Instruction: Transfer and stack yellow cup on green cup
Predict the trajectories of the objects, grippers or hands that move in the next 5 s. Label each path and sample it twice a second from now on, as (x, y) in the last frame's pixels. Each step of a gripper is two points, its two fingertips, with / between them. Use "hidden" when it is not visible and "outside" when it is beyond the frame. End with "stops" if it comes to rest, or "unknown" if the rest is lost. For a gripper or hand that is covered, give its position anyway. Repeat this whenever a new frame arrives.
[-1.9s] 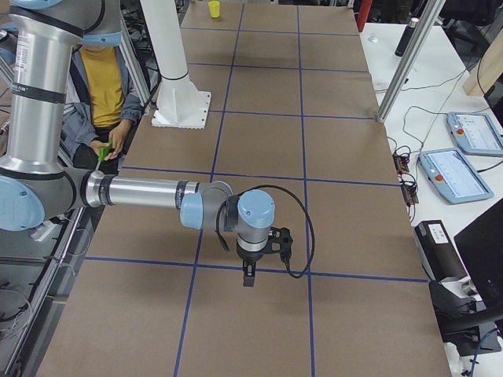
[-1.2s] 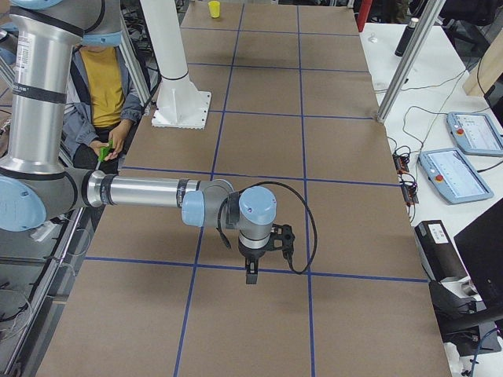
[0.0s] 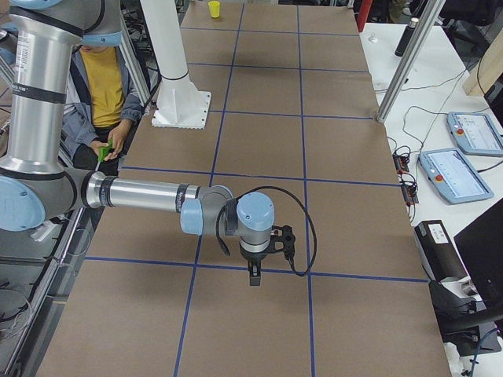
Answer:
robot's left gripper: outside outside outside outside outside outside outside (228, 7)/(237, 6) (222, 14)/(230, 10) (217, 12)/(223, 9) (214, 12)/(220, 8)
robot's right gripper: (253, 251)/(254, 279) (249, 252)/(250, 280) (243, 258)/(243, 286) (239, 260)/(238, 288) (234, 261)/(232, 289) (233, 261)/(232, 289) (232, 262)/(230, 290) (232, 262)/(230, 290) (233, 260)/(232, 288) stops

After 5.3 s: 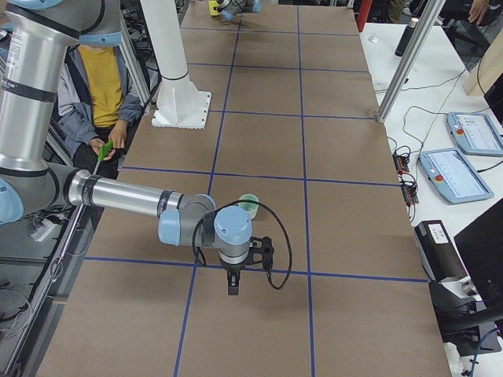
robot's left gripper: (212, 12)/(218, 8) (211, 12)/(217, 8) (210, 10)/(216, 8) (209, 8)/(214, 7) (209, 1)/(213, 1) outside outside outside outside outside outside

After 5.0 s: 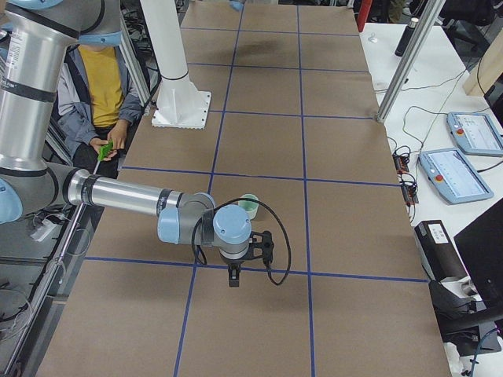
yellow cup: hidden (300, 1) (295, 10) (286, 24) (277, 38) hidden hidden hidden (263, 68) (264, 67) (266, 65)
robot's left gripper: outside outside (302, 2)/(298, 7) (298, 19)/(288, 21) (282, 39)/(270, 39) (277, 50)/(265, 48) (274, 60)/(262, 58) (266, 70)/(255, 66) (266, 71)/(254, 66) (271, 66)/(258, 65) (273, 64)/(259, 64)
robot's right gripper: (235, 250)/(235, 279) (235, 250)/(235, 278) (236, 250)/(235, 279) (241, 245)/(241, 273) (255, 221)/(260, 249) (279, 176)/(287, 202) (296, 132)/(306, 155) (303, 84)/(309, 105) (294, 65)/(297, 85) (285, 58)/(286, 77) (279, 56)/(279, 73)

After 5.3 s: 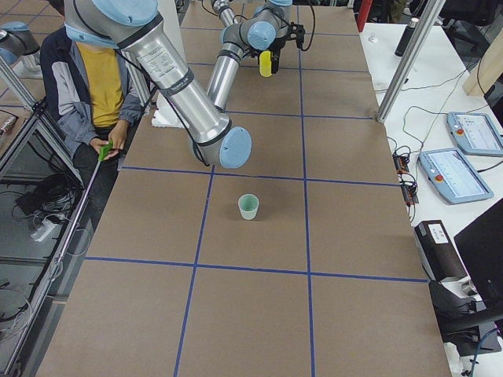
yellow cup: (266, 64) (267, 64) (267, 64) (267, 64) (267, 64) (267, 65) (274, 70) (288, 78) (297, 86) (304, 96) (304, 104)
robot's left gripper: (273, 64)/(259, 64) (273, 64)/(259, 64) (273, 64)/(259, 64) (273, 64)/(259, 64) (273, 64)/(259, 64) (272, 64)/(259, 64) (273, 63)/(258, 63) (277, 62)/(258, 63) (291, 66)/(274, 68) (314, 50)/(302, 57) (318, 23)/(309, 32)
robot's right gripper: (273, 56)/(273, 73) (269, 59)/(270, 76) (267, 65)/(269, 79) (265, 66)/(267, 79) (266, 68)/(268, 77) (269, 72)/(270, 73) (272, 71)/(272, 72) (287, 81)/(287, 82) (305, 95)/(305, 95) (309, 103)/(308, 104) (307, 106)/(307, 107)

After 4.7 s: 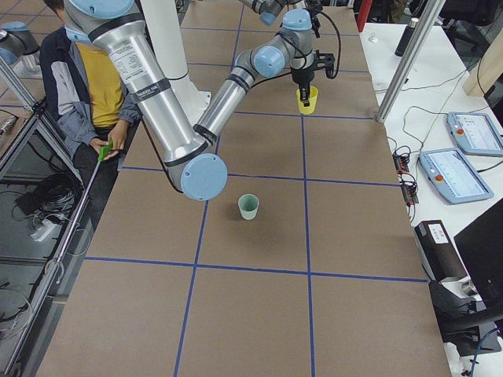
yellow cup: (307, 100) (302, 107) (298, 117) (279, 150) (266, 173) (259, 187) (255, 192) (253, 196) (250, 200) stops
robot's left gripper: (317, 40)/(307, 48) (316, 8)/(309, 17) outside/(299, 2) outside/(288, 3) stops
robot's right gripper: (307, 105)/(307, 106) (306, 108)/(306, 109) (299, 122)/(299, 123) (282, 155)/(283, 155) (263, 185)/(263, 186) (262, 194)/(262, 195) (257, 196)/(257, 197) (252, 200)/(252, 201) (249, 204)/(250, 205) (248, 199)/(249, 206) (251, 193)/(254, 213)

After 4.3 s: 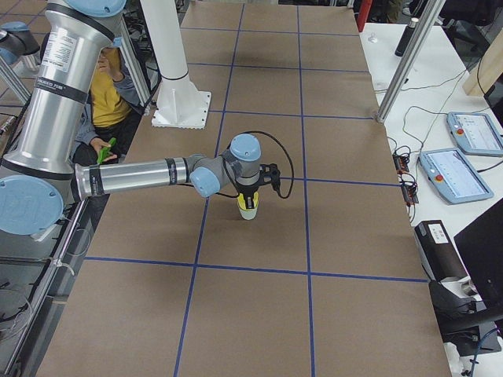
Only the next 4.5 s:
robot's left gripper: outside/(286, 3) outside/(286, 3) outside/(286, 4) outside/(279, 5) outside/(276, 5) stops
robot's right gripper: (249, 202)/(249, 205) (249, 193)/(251, 209) (258, 203)/(259, 226) (243, 242)/(241, 268) (234, 259)/(228, 285) (237, 259)/(233, 286) (242, 245)/(240, 273) (238, 247)/(235, 275) stops

